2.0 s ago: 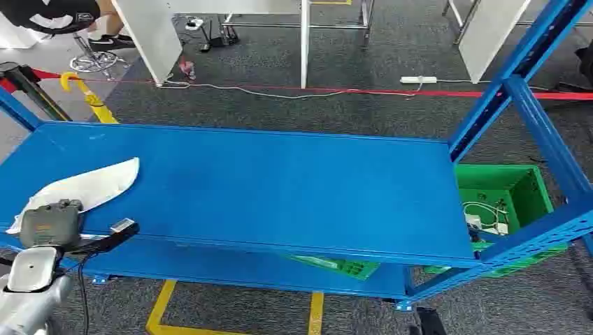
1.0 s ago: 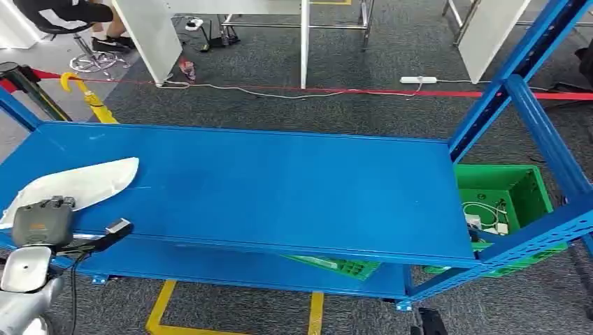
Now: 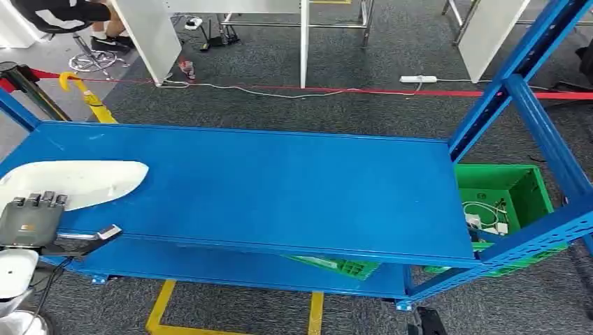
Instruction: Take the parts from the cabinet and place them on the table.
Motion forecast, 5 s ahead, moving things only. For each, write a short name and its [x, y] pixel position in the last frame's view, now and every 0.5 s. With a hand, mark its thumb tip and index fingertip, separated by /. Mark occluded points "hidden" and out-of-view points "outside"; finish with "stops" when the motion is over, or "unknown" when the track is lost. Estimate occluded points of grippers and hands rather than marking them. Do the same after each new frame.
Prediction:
white curved plastic part: [70, 186] [75, 186] [81, 185] [82, 188] [83, 191] [81, 192] [83, 194] [81, 194] [74, 193] [66, 193] [62, 197]
left robot hand: [57, 205]/[63, 196] [64, 205]/[69, 196] [70, 205]/[76, 195] [75, 207]/[81, 198] [77, 209]/[82, 200] [72, 211]/[78, 202] [74, 213]/[79, 204] [71, 212]/[77, 203] [64, 212]/[69, 202] [54, 213]/[59, 203] [50, 217]/[55, 207]

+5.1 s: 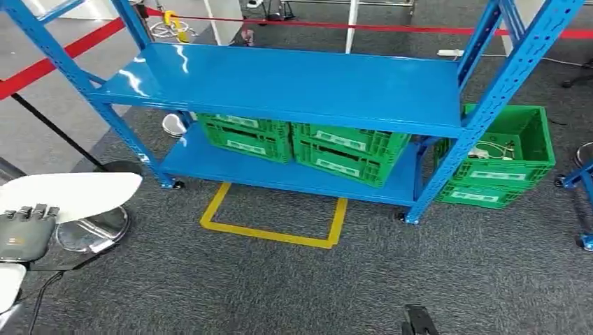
white curved plastic part: [62, 198] [61, 193] [65, 194] [64, 194] [63, 189] [37, 172] [26, 159] [19, 146] [32, 140] [40, 139] [43, 139]
left robot hand: [49, 217]/[55, 208] [48, 212]/[54, 203] [53, 213]/[58, 204] [50, 212]/[56, 203] [48, 207]/[53, 198] [20, 193]/[25, 183] [14, 182]/[17, 172] [11, 170]/[15, 161] [25, 167]/[29, 158] [31, 167]/[36, 158] [35, 168]/[39, 160]

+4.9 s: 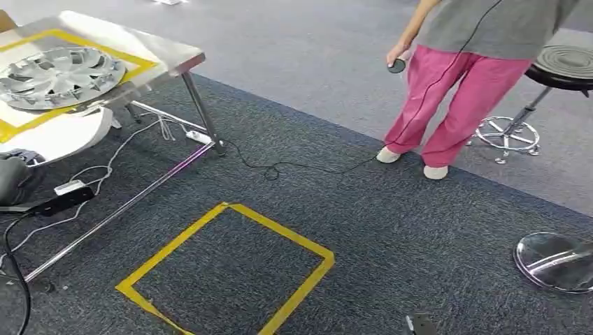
white curved plastic part: [44, 138] [38, 145] [39, 150] [37, 153] [38, 151] [36, 152] [36, 151] [39, 152] [42, 154] [45, 157] [48, 157]
left robot hand: [36, 167]/[41, 158] [30, 174]/[33, 167] [31, 177]/[35, 169] [28, 179]/[31, 172] [30, 179]/[33, 172] [26, 180]/[30, 173] [26, 180]/[29, 172] [26, 180]/[29, 172] [29, 181]/[33, 173] [33, 182]/[37, 175] [36, 182]/[39, 176]

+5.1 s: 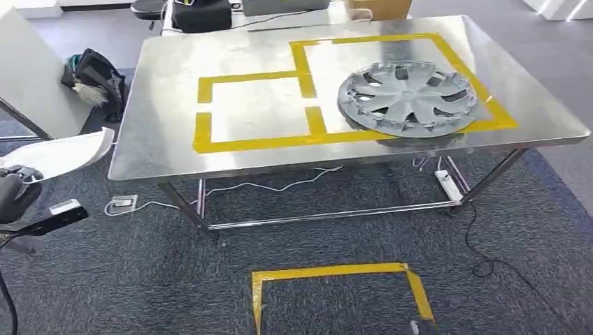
white curved plastic part: [49, 157] [45, 157] [57, 157] [50, 159] [92, 150] [146, 149] [210, 157] [239, 162] [248, 158] [245, 154] [237, 154]
left robot hand: [36, 182]/[40, 176] [33, 184]/[37, 177] [44, 183]/[48, 176] [34, 187]/[38, 179] [78, 176]/[81, 166] [129, 172]/[133, 161] [185, 176]/[193, 166] [215, 179]/[223, 170] [223, 174]/[231, 166] [221, 171]/[227, 161] [218, 170]/[223, 160]

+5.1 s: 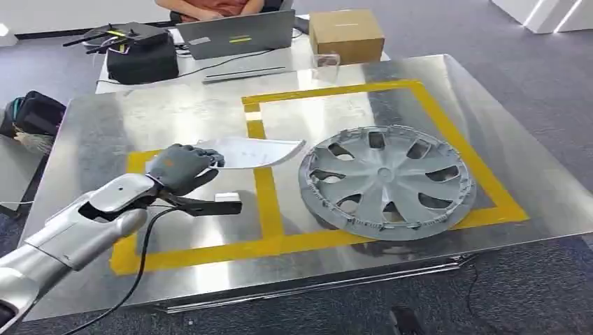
white curved plastic part: [235, 154] [214, 165] [197, 180] [198, 173] [204, 160] [209, 148] [221, 133] [234, 118] [222, 102] [244, 80] [253, 72]
left robot hand: [217, 170]/[222, 160] [206, 175]/[219, 139] [219, 180]/[214, 130] [219, 179]/[209, 130] [214, 177]/[204, 131] [209, 175]/[199, 132] [184, 177]/[172, 135] [154, 180]/[139, 138] [104, 188]/[87, 144] [93, 203]/[75, 167] outside

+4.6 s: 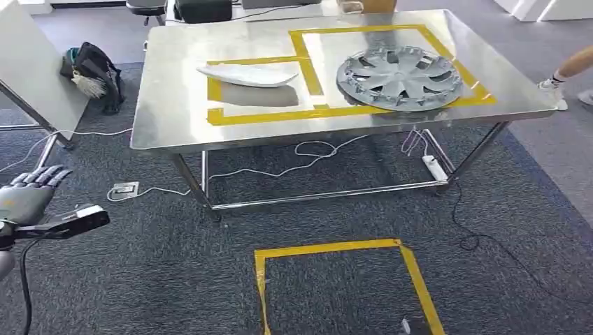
white curved plastic part: [248, 76] [254, 71] [259, 66] [265, 61] [318, 56] [385, 57] [466, 68] [555, 90] hidden hidden hidden

